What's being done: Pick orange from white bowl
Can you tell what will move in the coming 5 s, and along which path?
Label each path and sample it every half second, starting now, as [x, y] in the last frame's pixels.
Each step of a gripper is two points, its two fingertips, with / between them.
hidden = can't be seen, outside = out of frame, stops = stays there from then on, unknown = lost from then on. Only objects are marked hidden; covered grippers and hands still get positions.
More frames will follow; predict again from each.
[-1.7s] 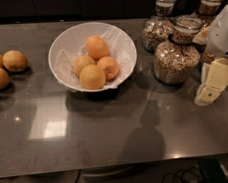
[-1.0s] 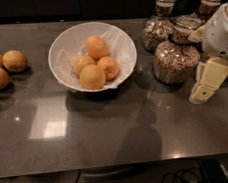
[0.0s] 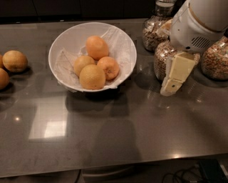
robot gripper: [166, 94]/[158, 32] [156, 89]/[150, 29] [146, 83]/[143, 25] [136, 79]/[134, 22] [127, 75]/[124, 18] [119, 71]/[117, 15] [114, 69]/[113, 13] [110, 64]/[109, 14] [106, 59]/[104, 18] [102, 57]/[101, 20] [99, 53]/[99, 25]

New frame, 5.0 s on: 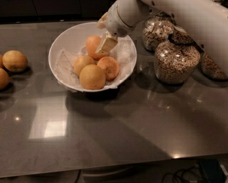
robot gripper: [99, 53]/[99, 25] [99, 54]/[98, 29] [97, 55]/[97, 32] [96, 58]/[95, 34] [95, 58]/[95, 36] [94, 59]/[94, 37] [94, 59]/[94, 37] [94, 59]/[94, 37] [94, 58]/[94, 37] [95, 56]/[94, 35] [96, 45]/[94, 33]

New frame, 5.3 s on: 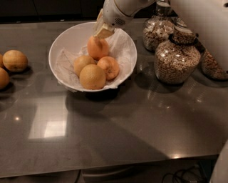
robot gripper: [96, 37]/[95, 33] [96, 37]/[95, 33] [95, 38]/[94, 34] [97, 47]/[94, 23] [97, 46]/[95, 23] [97, 47]/[95, 24] [96, 50]/[95, 26] [95, 53]/[93, 29] [93, 56]/[91, 33] [92, 57]/[90, 35] [92, 57]/[91, 36]

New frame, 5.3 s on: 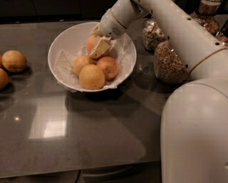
robot gripper: [92, 58]/[92, 36] [92, 58]/[91, 36] [92, 55]/[90, 34] [92, 49]/[90, 33] [95, 39]/[93, 35] [103, 38]/[101, 34] [105, 38]/[103, 34] [102, 40]/[99, 37] [99, 50]/[98, 30] [101, 52]/[99, 23] [101, 49]/[99, 24]

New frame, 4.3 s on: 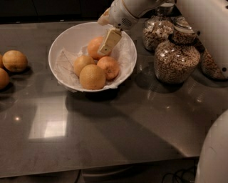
robot gripper: [101, 54]/[99, 23] [101, 50]/[99, 24] [102, 49]/[100, 24] [100, 53]/[99, 28] [98, 56]/[97, 32] [96, 58]/[95, 35] stops

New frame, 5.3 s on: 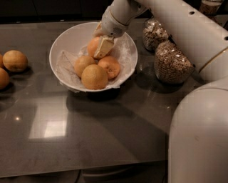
orange: [100, 48] [98, 47] [97, 45] [96, 45] [97, 48] stops
robot gripper: [97, 58]/[95, 36] [96, 56]/[94, 35] [95, 53]/[92, 32] [97, 43]/[93, 30] [97, 33]/[94, 28] [97, 29]/[94, 25] [97, 29]/[94, 25] [98, 35]/[94, 22] [98, 40]/[94, 16] [98, 41]/[94, 18] [99, 41]/[95, 22]

